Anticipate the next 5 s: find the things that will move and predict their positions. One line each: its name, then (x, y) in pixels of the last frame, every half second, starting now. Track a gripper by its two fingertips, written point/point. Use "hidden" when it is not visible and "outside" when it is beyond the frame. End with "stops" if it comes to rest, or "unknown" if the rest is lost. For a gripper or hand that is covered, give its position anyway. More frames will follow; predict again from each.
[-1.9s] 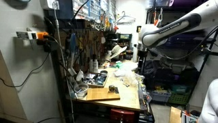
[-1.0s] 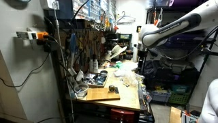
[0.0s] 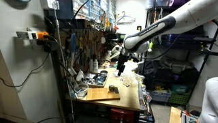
gripper: (117, 70)/(119, 75) (109, 71)/(110, 76) (106, 72)/(106, 77) (105, 73)/(106, 78) (103, 77)/(103, 82) (102, 77)/(102, 83) (100, 79)/(100, 83) (99, 81)/(99, 83) (99, 80)/(99, 81) (98, 78)/(98, 79) (99, 76)/(99, 77)

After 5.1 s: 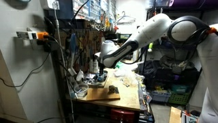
blue and clear plastic cup: (101, 77) (107, 75) (112, 75) (115, 78) (118, 81) (120, 83) stops
gripper: (100, 75)/(100, 76) (105, 73)/(105, 74) (111, 74)/(111, 75) (114, 78)/(114, 79) (116, 80)/(116, 81) (118, 81)/(117, 82) (118, 80)/(117, 83) (116, 72)/(113, 79) (111, 69)/(108, 75) (106, 70)/(104, 76) (105, 70)/(103, 75)

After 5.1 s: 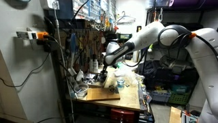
dark round tin can: (104, 73) (104, 73) (104, 73) (104, 73) (108, 72) (115, 74) (119, 77) (122, 78) stops
gripper: (104, 71)/(103, 75) (103, 74)/(103, 75) (103, 75)/(103, 75) (103, 74)/(103, 74) (106, 73)/(106, 73) (112, 76)/(112, 76) (118, 79)/(117, 79) stops

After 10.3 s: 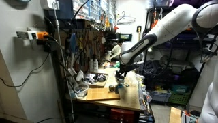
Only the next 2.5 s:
gripper: (124, 77)/(118, 80) (125, 77)/(118, 80) (125, 76)/(119, 80) (125, 76)/(119, 79) (124, 74)/(118, 77) (124, 71)/(118, 74)

